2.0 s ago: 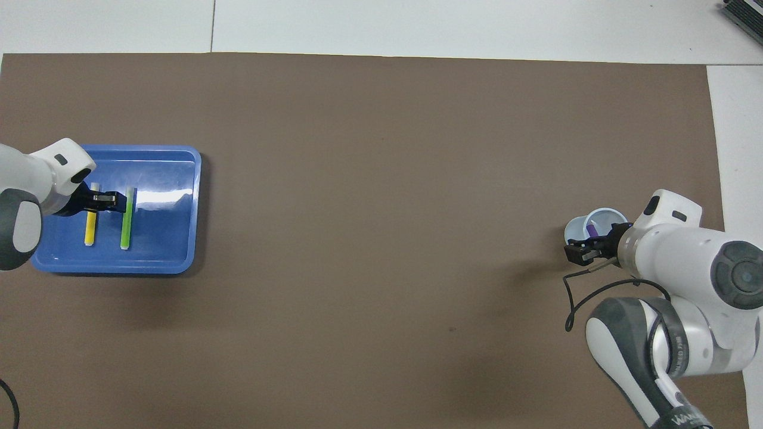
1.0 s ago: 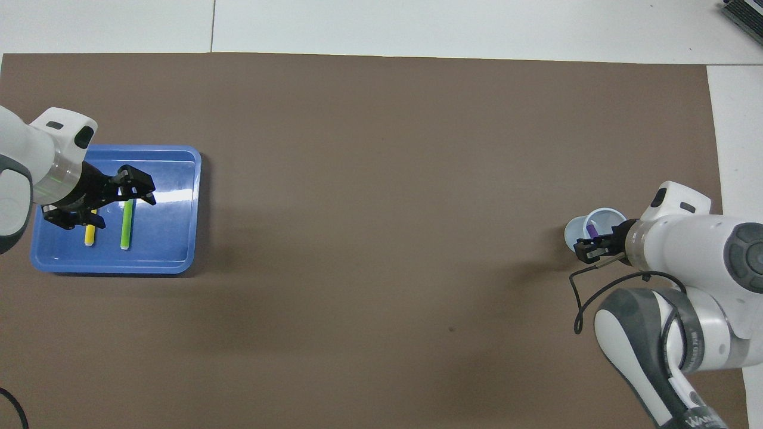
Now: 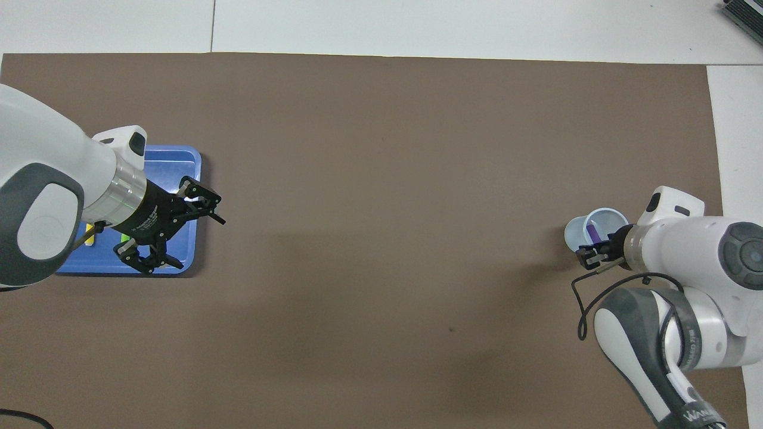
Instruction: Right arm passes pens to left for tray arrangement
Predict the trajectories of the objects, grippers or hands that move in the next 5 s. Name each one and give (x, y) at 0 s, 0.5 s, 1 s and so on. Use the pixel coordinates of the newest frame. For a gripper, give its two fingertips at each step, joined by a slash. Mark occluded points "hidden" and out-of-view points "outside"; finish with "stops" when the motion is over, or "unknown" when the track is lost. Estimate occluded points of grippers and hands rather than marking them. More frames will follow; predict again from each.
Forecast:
purple pen: (593, 234) (593, 234) (594, 235) (595, 236) (601, 234) (615, 226) (622, 222) (581, 227) (530, 234) (496, 237) (466, 243)
robot's left gripper: (218, 220)/(180, 260) (266, 231)/(228, 275) (285, 235)/(249, 281) (286, 230)/(251, 277) (286, 227)/(252, 275) (306, 221)/(276, 272) (309, 217)/(284, 269) (309, 216)/(284, 269) (320, 214)/(299, 268) (334, 206)/(322, 265) (399, 213)/(397, 275)
robot's right gripper: (610, 239)/(583, 250) (605, 246)/(587, 253) (605, 248)/(588, 256) (606, 247)/(598, 250) (613, 245)/(604, 249) (631, 233)/(622, 237) (647, 229)/(636, 233) (606, 238)/(597, 240) (554, 246)/(545, 244) (520, 251)/(513, 245) (494, 254)/(488, 246)

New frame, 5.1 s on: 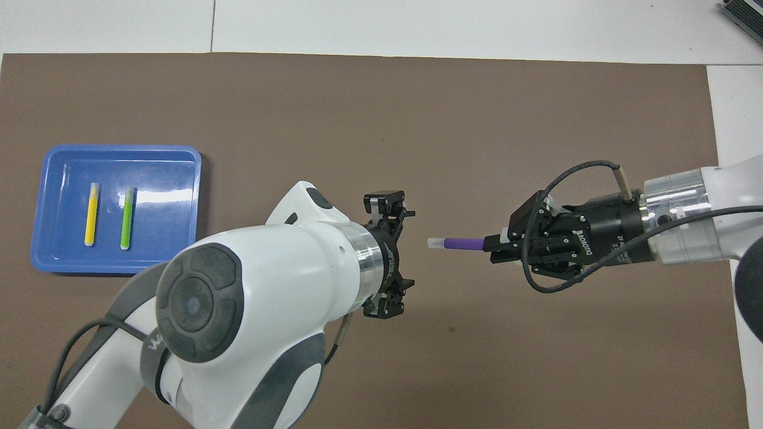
purple pen: (463, 244) (447, 256) (446, 260) (448, 263) (449, 264) (449, 266) (455, 269) (456, 273) (405, 254) (305, 225) (221, 224)
robot's left gripper: (405, 214)/(405, 276) (439, 228)/(446, 292) (440, 235)/(446, 281) (443, 243)/(447, 282) (445, 256)/(447, 269) (446, 257)/(447, 269) (446, 257)/(447, 269) (452, 264)/(453, 276) (403, 245)/(402, 257) (302, 213)/(298, 223) (196, 204)/(190, 212)
robot's right gripper: (491, 256)/(485, 247) (475, 268)/(469, 258) (475, 272)/(469, 262) (476, 275)/(470, 265) (476, 278)/(470, 268) (477, 278)/(471, 268) (477, 278)/(471, 268) (487, 289)/(467, 258) (499, 297)/(469, 251) (528, 292)/(489, 265) (581, 261)/(534, 256)

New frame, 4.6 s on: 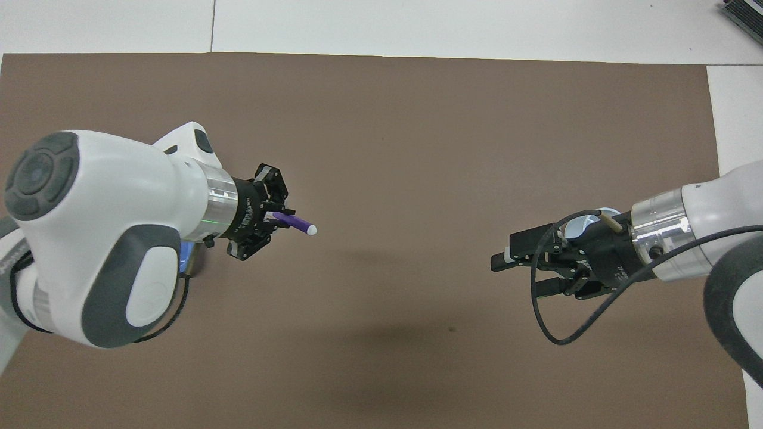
purple pen: (292, 222) (211, 225) (134, 227) (144, 224) (150, 220) (160, 217) stops
robot's left gripper: (290, 211)/(286, 221) (185, 206)/(178, 213) (141, 211)/(132, 214) (153, 211)/(144, 211) (159, 208)/(151, 208) (167, 208)/(144, 207) (162, 208)/(117, 206) (128, 206)/(73, 206) (42, 210)/outside (6, 205)/outside outside
robot's right gripper: (533, 290)/(493, 266) (588, 257)/(540, 253) (629, 220)/(574, 223) (665, 205)/(607, 207) (695, 189)/(634, 189) (702, 191)/(641, 190) (707, 191)/(648, 189) (709, 190)/(649, 188) (717, 185)/(655, 183) stops

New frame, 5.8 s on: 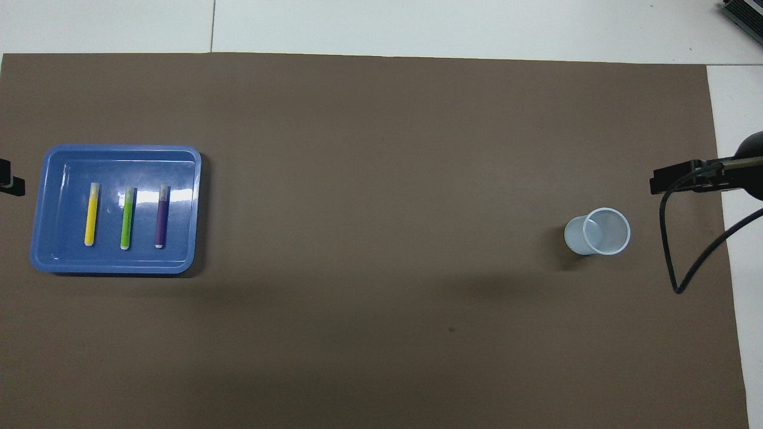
robot's left gripper: (16, 187)/outside outside outside outside outside outside stops
robot's right gripper: (722, 182)/(655, 186) (722, 182)/(655, 186) (722, 183)/(656, 186) (722, 183)/(656, 186) (722, 183)/(656, 186) (722, 183)/(656, 186) (722, 183)/(656, 185) (728, 181)/(661, 183) (759, 182)/(693, 183) outside/(702, 183) outside/(716, 185)

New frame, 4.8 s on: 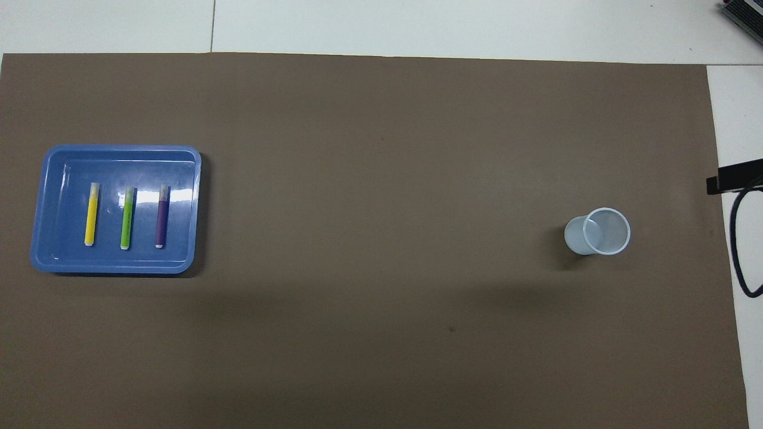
robot's left gripper: outside outside outside (4, 194)/outside (7, 194)/outside (4, 194)/outside (4, 194)/outside (2, 194)/outside (2, 195)/outside outside (18, 197)/outside

